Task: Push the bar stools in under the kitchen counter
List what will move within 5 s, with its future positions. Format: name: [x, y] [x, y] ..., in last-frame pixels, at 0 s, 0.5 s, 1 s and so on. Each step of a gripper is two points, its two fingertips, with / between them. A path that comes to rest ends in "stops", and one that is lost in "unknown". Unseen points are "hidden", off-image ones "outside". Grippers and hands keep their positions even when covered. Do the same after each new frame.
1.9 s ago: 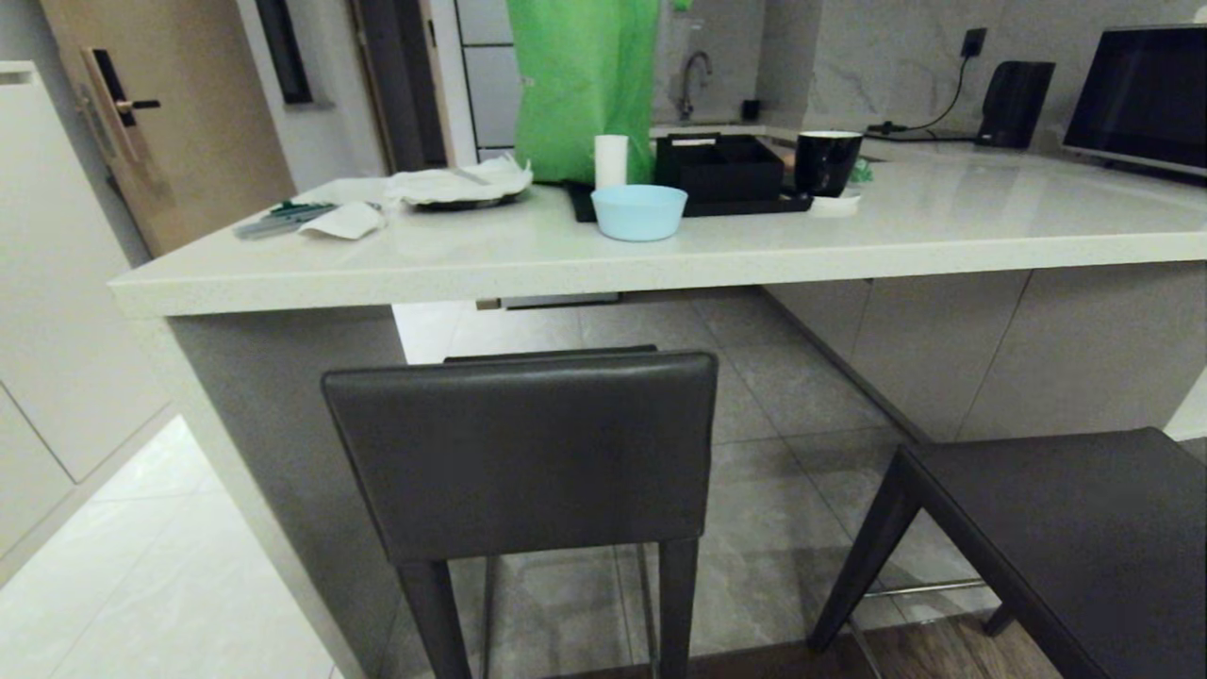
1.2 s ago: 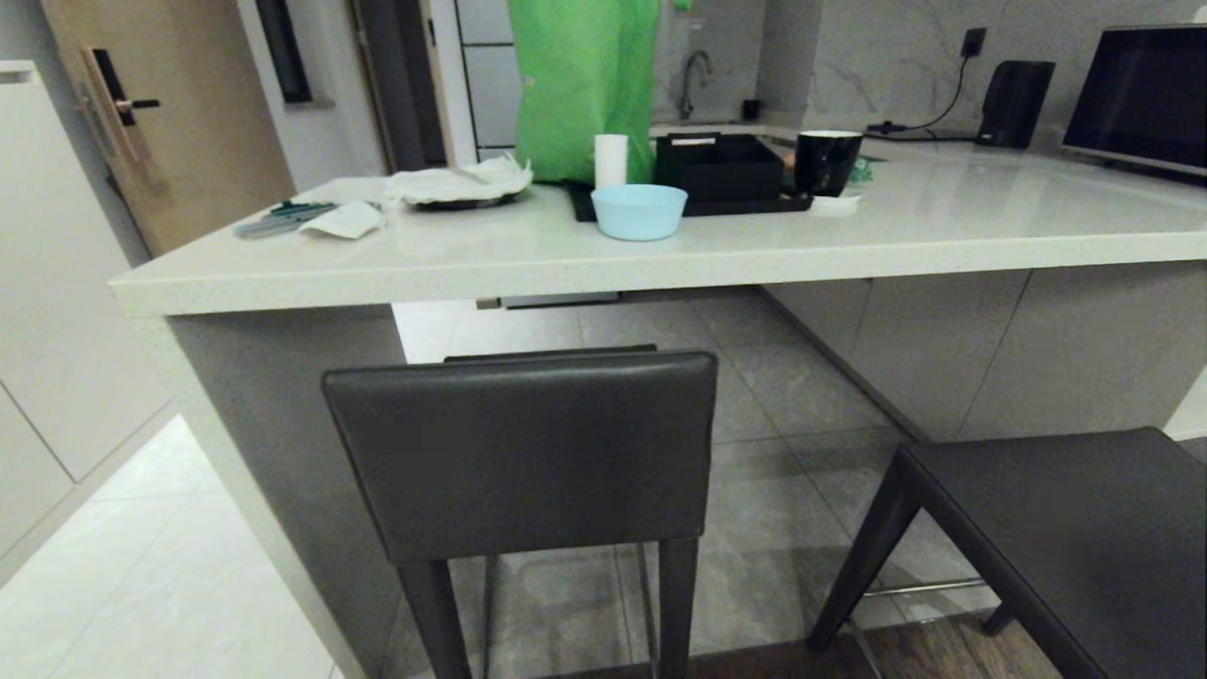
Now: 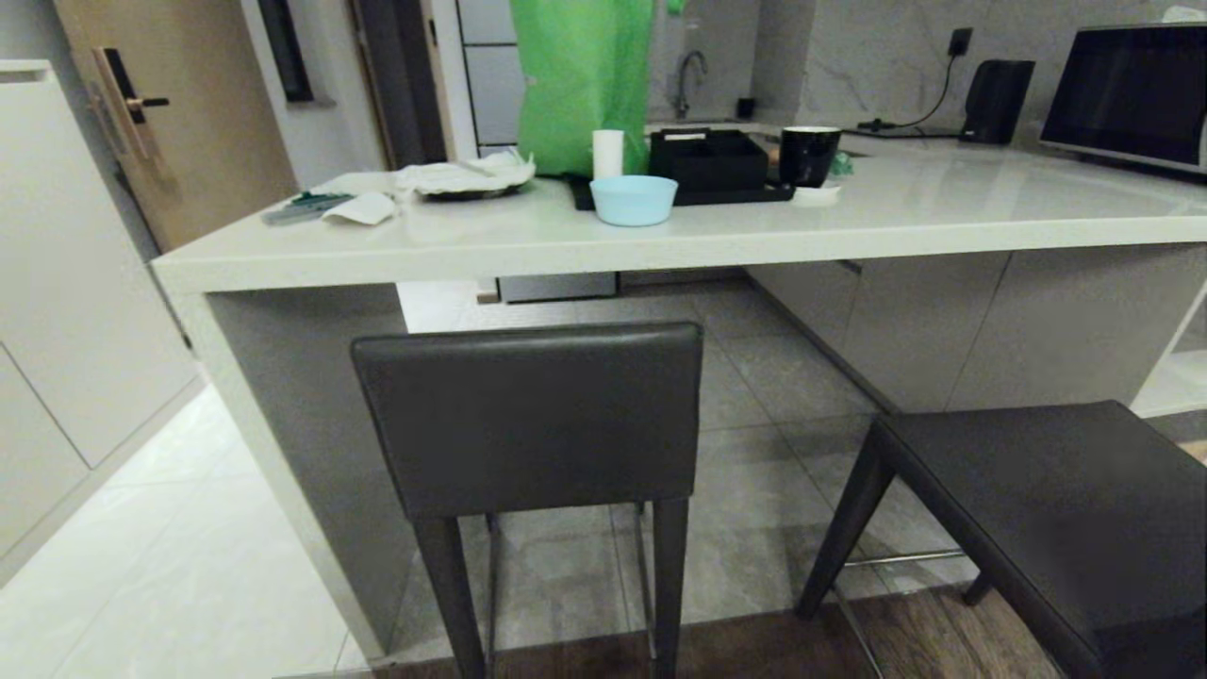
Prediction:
dark gray bar stool: [1056, 543] [1025, 523] [1013, 515] [995, 518] [956, 521] [907, 524] [859, 528] [787, 528] [700, 528] [643, 527] [636, 526]

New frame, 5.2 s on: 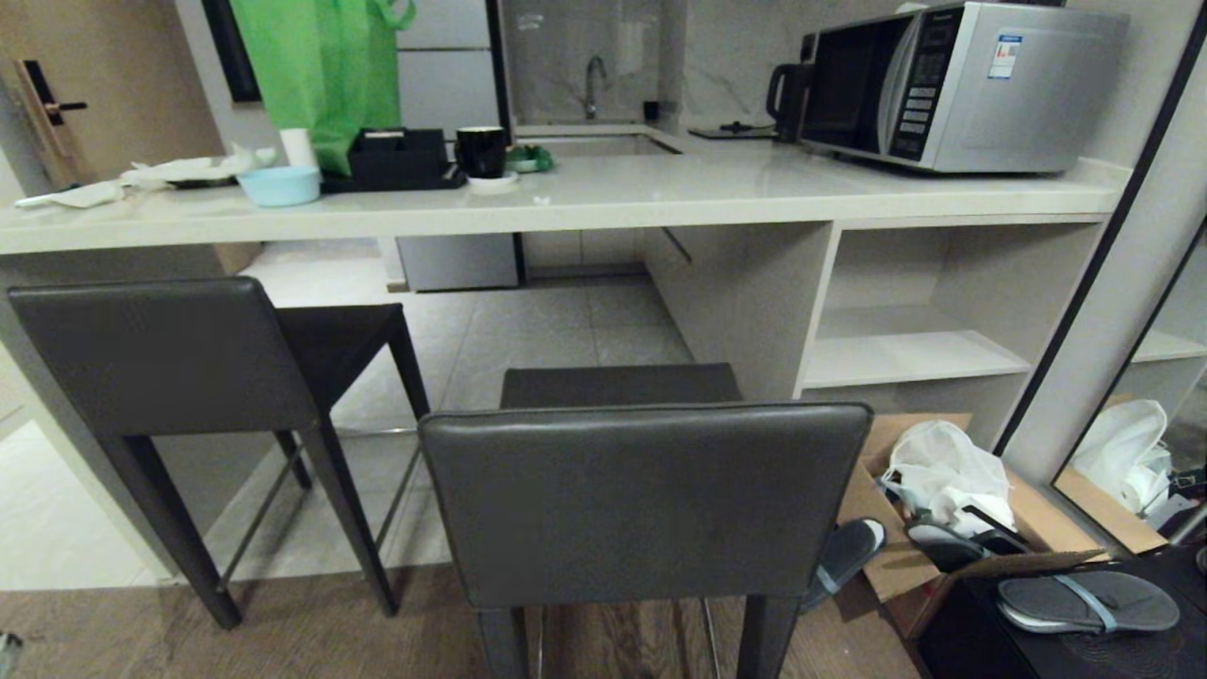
robot's left gripper: [9, 625]/[14, 626] [234, 487]/[238, 487] [383, 474]/[386, 475] [414, 467]/[417, 468] [427, 473]/[430, 473] [432, 475]/[435, 476] [449, 461]/[452, 461] [450, 463]/[453, 463] [451, 460]/[454, 460] [461, 467]/[464, 467] [496, 499]/[499, 500]
robot's right gripper: outside [1046, 470]/[1048, 470] [901, 445]/[902, 445] [857, 443]/[858, 443] [836, 428]/[838, 428] [827, 422]/[829, 421] [802, 420]/[804, 420] [784, 418]/[785, 418] [781, 409]/[782, 408] [779, 421]/[781, 420] [789, 475]/[791, 474]

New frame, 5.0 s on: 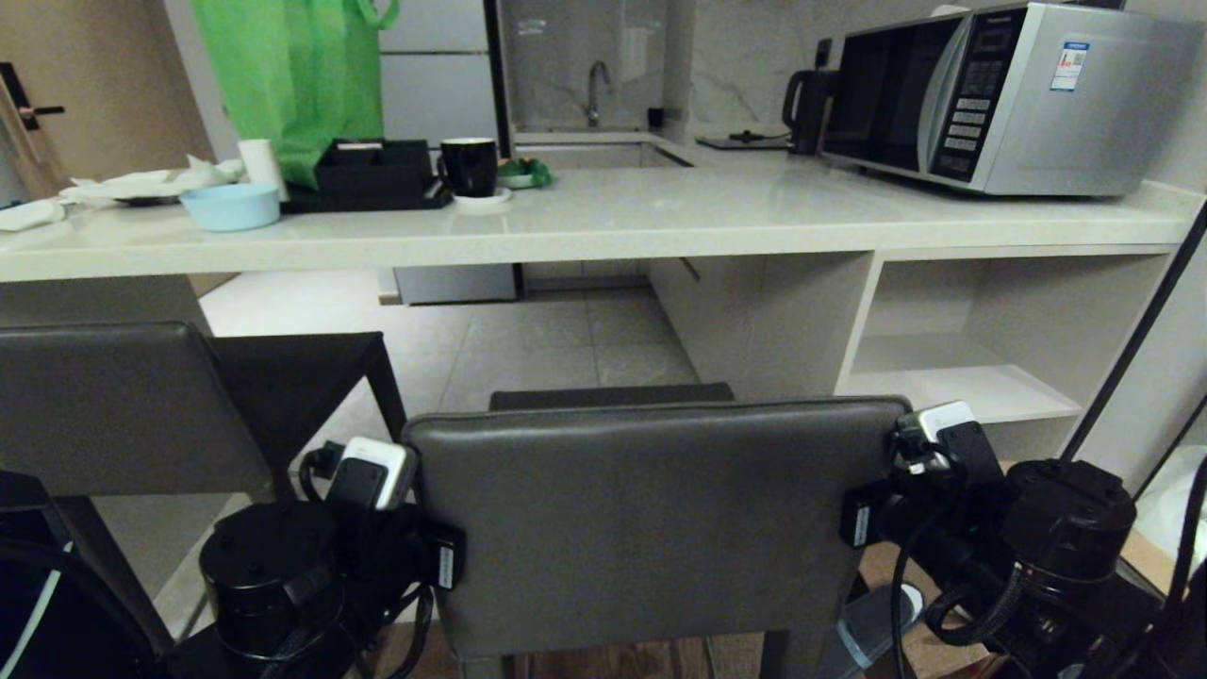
dark gray bar stool: [645, 536] [649, 553] [624, 560] [588, 537] [581, 524] [586, 512] [583, 507] [583, 507] [585, 509] stops
robot's left gripper: [496, 499]/[499, 500] [486, 532]/[488, 534] [456, 559]/[459, 561] [443, 570]/[446, 571] [446, 543]/[448, 544] [446, 520]/[448, 521] [445, 509]/[448, 509] [446, 509]/[449, 510] [446, 508]/[449, 509] [397, 514]/[400, 515] [344, 494]/[347, 494]
robot's right gripper: [789, 475]/[791, 474] [793, 542]/[794, 541] [770, 572]/[771, 570] [725, 500]/[726, 499] [720, 475]/[721, 474] [722, 468]/[724, 468] [718, 458]/[719, 457] [718, 459]/[719, 459] [719, 459]/[721, 458] [784, 459]/[785, 458] [853, 440]/[854, 439]

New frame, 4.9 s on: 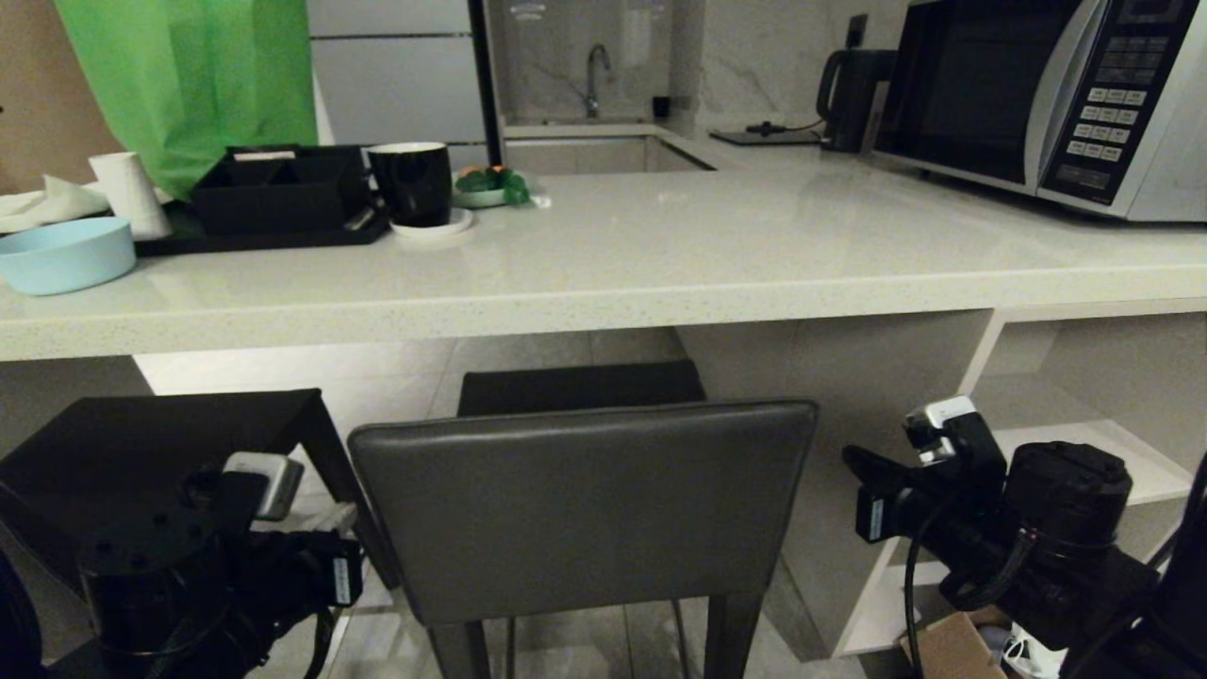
dark gray bar stool: [586, 519] [586, 519] [586, 519] [586, 519] [586, 519] [586, 517] [587, 502] [590, 464] [596, 441] [625, 441] [696, 441]
robot's left gripper: [354, 502]/[357, 502] [248, 440]/[252, 440] [20, 419]/[25, 418] outside outside outside stops
robot's right gripper: [843, 445]/[845, 444] [968, 391]/[970, 391] outside outside outside outside stops

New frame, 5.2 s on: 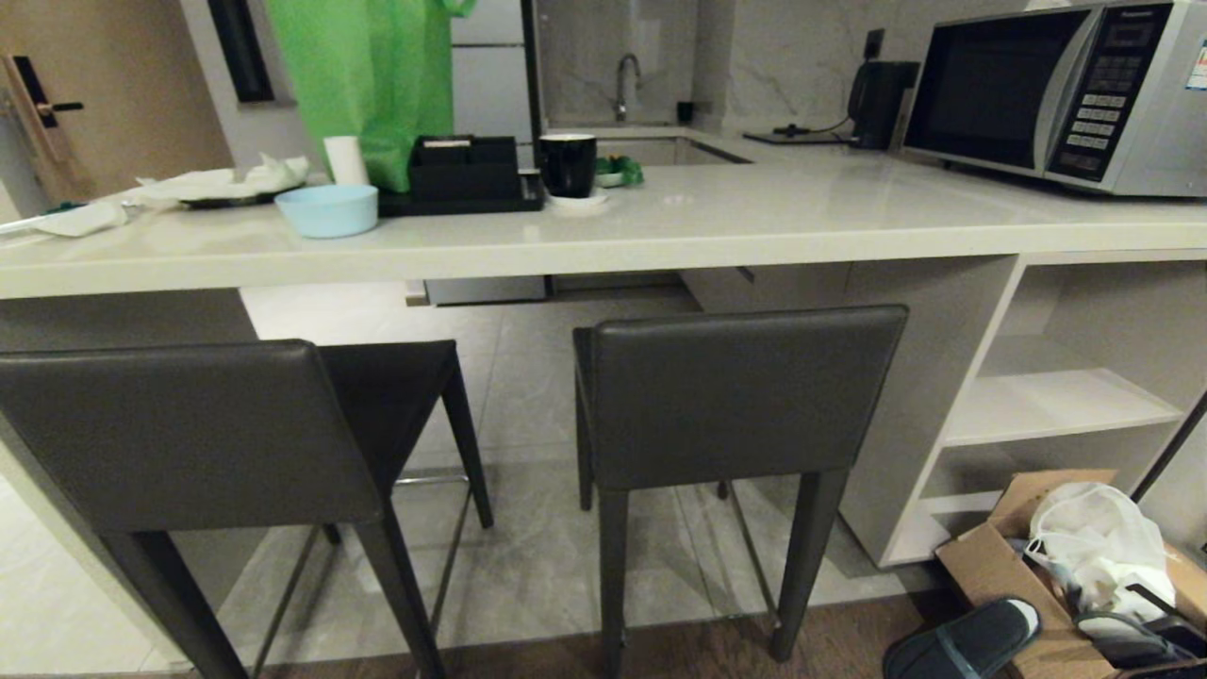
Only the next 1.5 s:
dark gray bar stool: [724, 441] [756, 449] [749, 481] [749, 483]

